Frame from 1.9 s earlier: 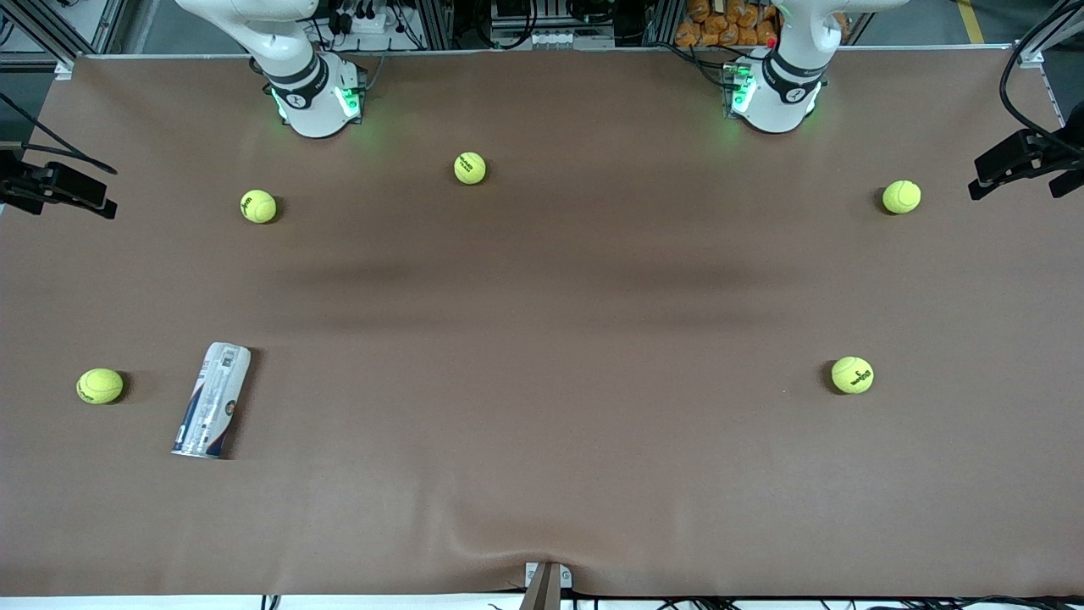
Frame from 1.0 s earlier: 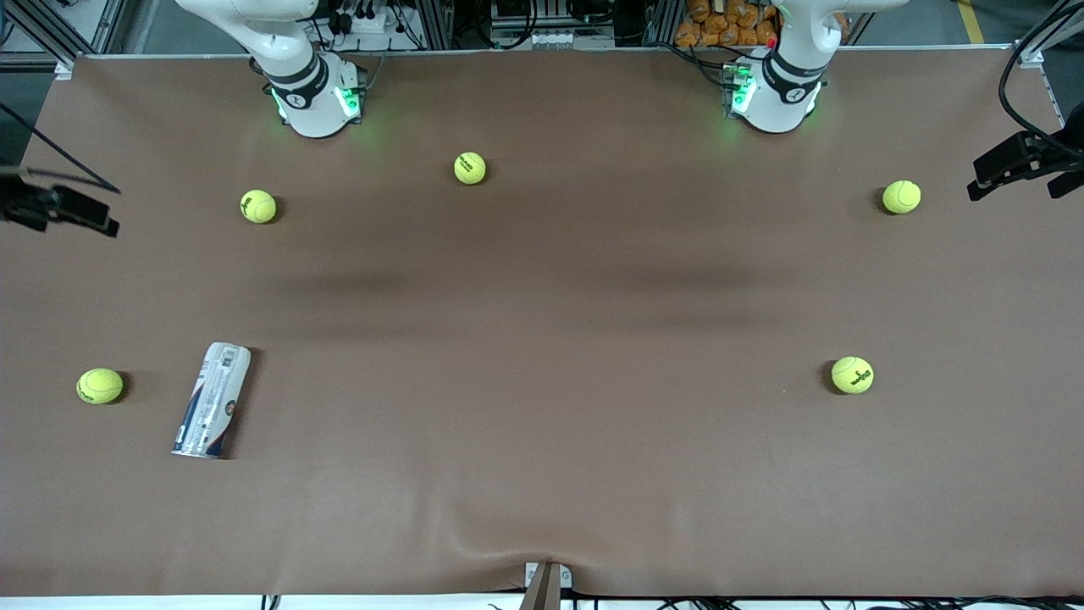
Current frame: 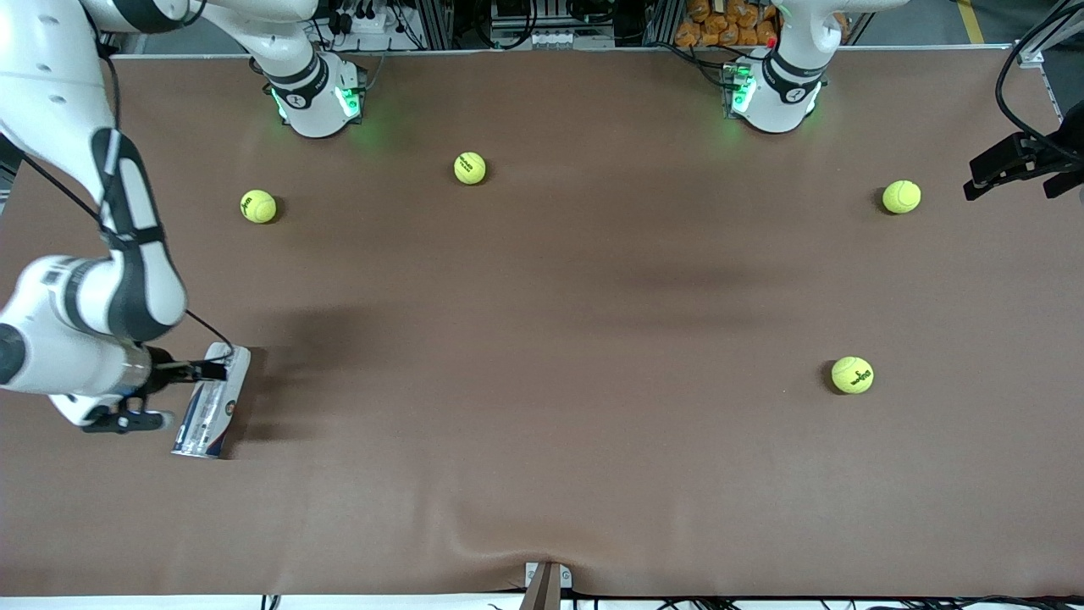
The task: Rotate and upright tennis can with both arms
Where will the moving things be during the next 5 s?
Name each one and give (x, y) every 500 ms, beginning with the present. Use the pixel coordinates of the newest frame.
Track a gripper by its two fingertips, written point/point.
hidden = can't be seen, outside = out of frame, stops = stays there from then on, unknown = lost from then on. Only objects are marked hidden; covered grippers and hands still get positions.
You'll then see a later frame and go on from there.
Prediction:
white and blue tennis can: (213, 400) (213, 400) (214, 400) (215, 400) (217, 402) (227, 403) (305, 394) (409, 386) (458, 379) (479, 370) (501, 360)
robot's right gripper: (172, 376)/(219, 374) (186, 407)/(232, 405) (194, 406)/(239, 402) (201, 401)/(245, 394) (207, 402)/(241, 395) (204, 409)/(239, 395) (298, 406)/(325, 373) (388, 412)/(403, 370) (473, 394)/(476, 353) (502, 376)/(502, 339) (507, 380)/(506, 337)

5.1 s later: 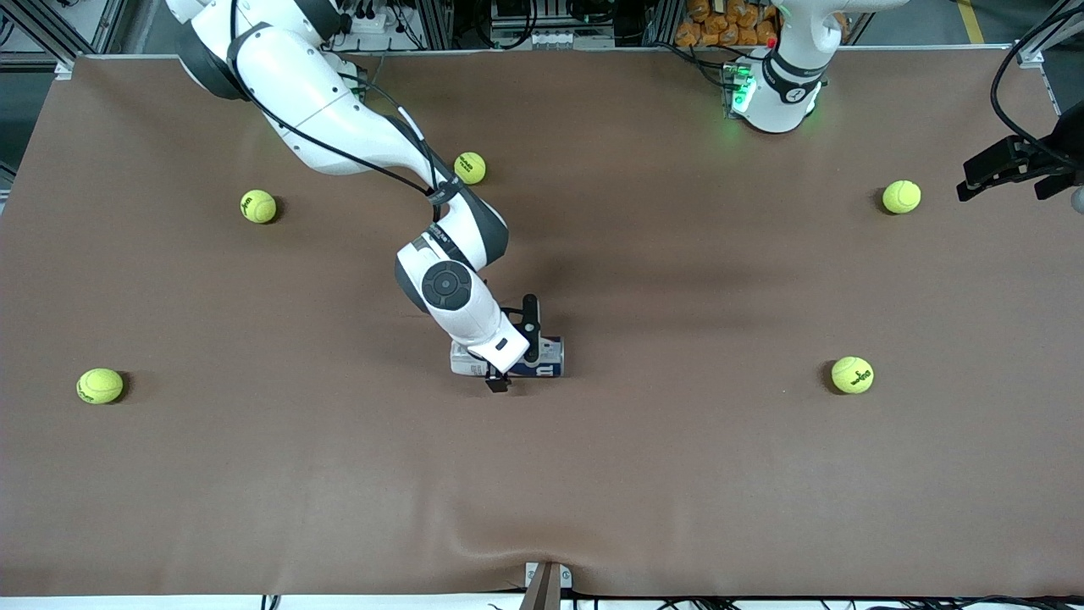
robot's left gripper: (962, 195)/(1034, 193) (926, 205)/(988, 207) (838, 247)/(879, 252) (789, 283)/(813, 294) (722, 334)/(736, 342) (660, 348)/(671, 357) (606, 353)/(616, 358) (568, 355)/(581, 358) (547, 355)/(560, 358) (540, 357)/(547, 359) (539, 366)/(540, 366)
robot's right gripper: (507, 381)/(506, 338) (499, 355)/(504, 307) (369, 369)/(400, 320) (160, 329)/(209, 296) (75, 255)/(132, 237) (58, 212)/(120, 206) (45, 190)/(112, 189) (24, 187)/(98, 189) (9, 192)/(81, 195) stops

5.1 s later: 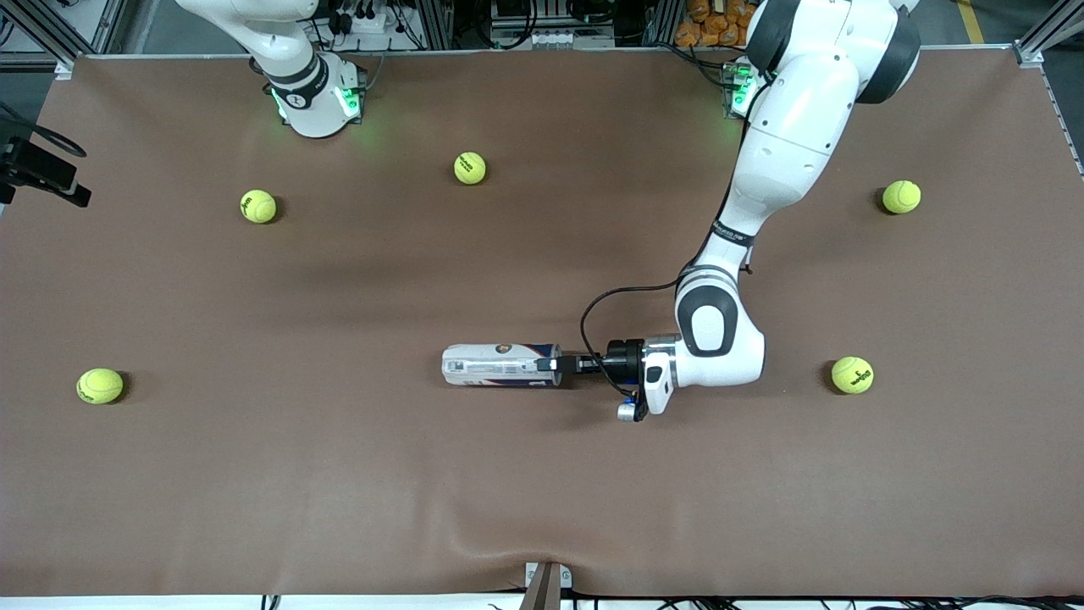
white and blue tennis can: (501, 366) (506, 356) (533, 340) (553, 308) (569, 272) (557, 274) stops
robot's left gripper: (537, 365)/(538, 365) (530, 355)/(531, 355) (548, 347)/(550, 346) (544, 302)/(546, 301) (549, 266)/(551, 265) (537, 268)/(540, 267) (533, 267)/(535, 266) (526, 270)/(542, 264) (512, 271)/(549, 258) (532, 290)/(582, 268) (626, 335)/(679, 310)

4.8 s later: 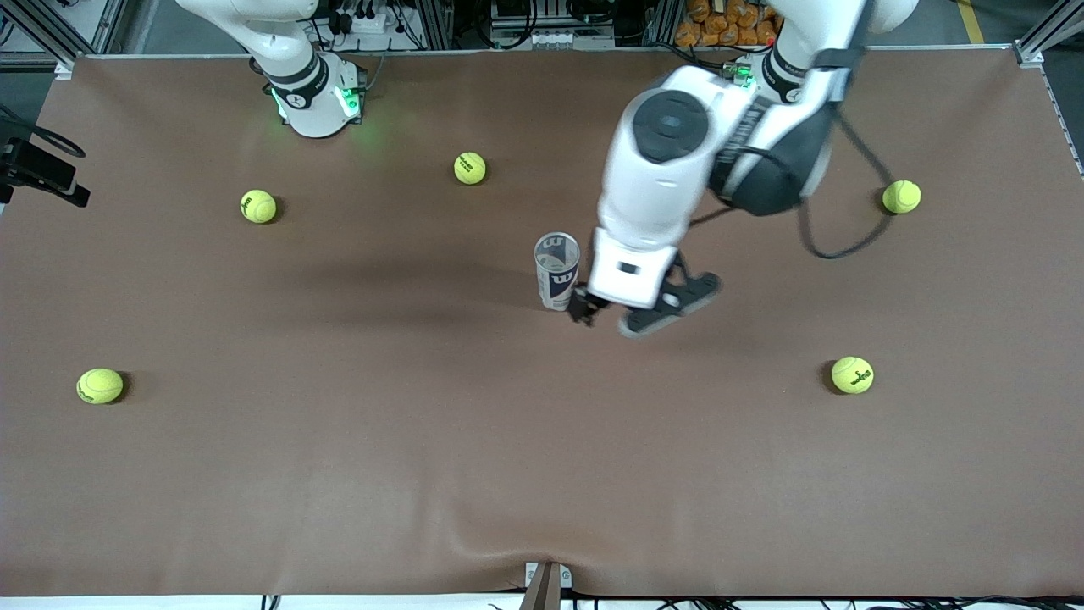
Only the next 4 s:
robot's left gripper: (589, 321)/(641, 295) (687, 349)/(743, 327) (787, 354)/(842, 337) (841, 281)/(907, 265) (875, 218)/(945, 205) (931, 213)/(1003, 204) (949, 233)/(1022, 227) stops

